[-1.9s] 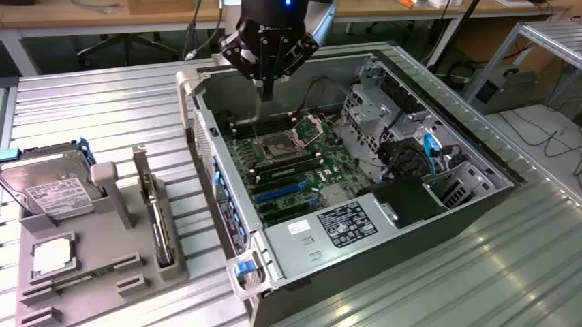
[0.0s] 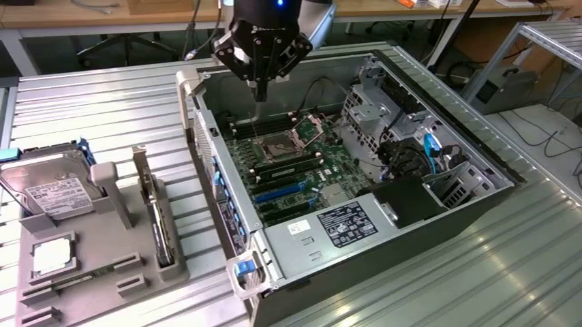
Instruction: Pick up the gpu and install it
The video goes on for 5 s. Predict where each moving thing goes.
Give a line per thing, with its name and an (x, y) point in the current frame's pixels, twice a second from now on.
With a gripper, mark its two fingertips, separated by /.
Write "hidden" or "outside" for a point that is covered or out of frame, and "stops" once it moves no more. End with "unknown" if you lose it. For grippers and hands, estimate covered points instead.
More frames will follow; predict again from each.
gripper: (258, 98)/(258, 98) (251, 99)/(251, 99) (242, 100)/(242, 100) (230, 102)/(229, 102) (218, 104)/(217, 104) (204, 106)/(203, 106) (188, 108)/(188, 108) (175, 110)/(175, 110) (163, 111)/(162, 111) (149, 113)/(148, 113) (131, 116)/(131, 116)

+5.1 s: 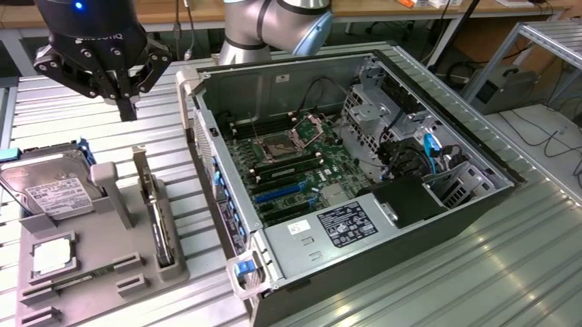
gripper: (131, 116)/(130, 116) (130, 116)/(130, 116) (130, 119)/(130, 119) (130, 128)/(129, 128) (130, 149)/(129, 149) (130, 150)/(129, 150) (130, 151)/(129, 151) (130, 152)/(129, 152) (130, 152)/(129, 152) (130, 152)/(129, 152) (139, 151)/(121, 154)

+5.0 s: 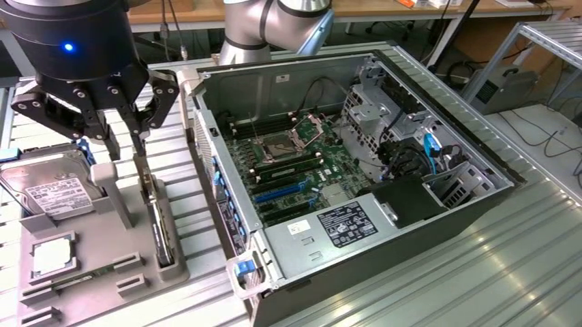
gripper: (139, 151)/(121, 154) (145, 150)/(114, 155) (146, 152)/(115, 157) (148, 159)/(118, 164) (150, 164)/(121, 169) (152, 172)/(124, 177) (153, 177)/(126, 182) (156, 184)/(129, 189) (157, 188)/(131, 193) (159, 192)/(133, 197) (160, 195)/(134, 201)

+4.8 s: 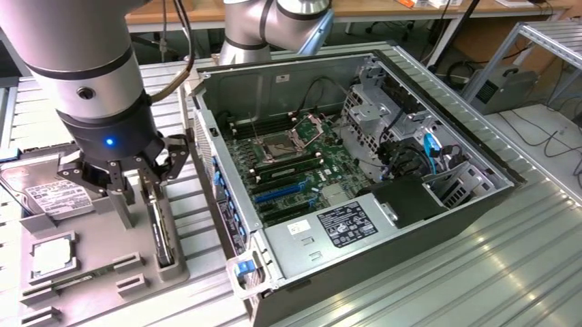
gripper: (159, 194)/(134, 200) (160, 197)/(135, 202) (161, 200)/(136, 205) (162, 203)/(137, 209) (162, 206)/(138, 211) (163, 209)/(138, 214) (164, 211)/(139, 217) (165, 211)/(140, 217) (166, 212)/(142, 217) (167, 215)/(143, 220) (168, 217)/(144, 222)

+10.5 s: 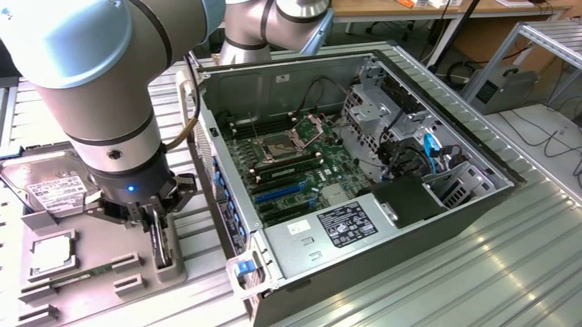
graphics card: (154, 219) (154, 219) (154, 219) (154, 218) (153, 217) (153, 217) (153, 216) (152, 214) (150, 211) (148, 205) (146, 201)
gripper: (165, 223)/(152, 226) (164, 223)/(152, 226) (164, 223)/(152, 226) (164, 223)/(152, 226) (164, 222)/(151, 226) (163, 221)/(151, 224) (163, 220)/(151, 224) (163, 218)/(150, 222) (161, 214)/(148, 217) (159, 208)/(146, 212) (157, 203)/(143, 207)

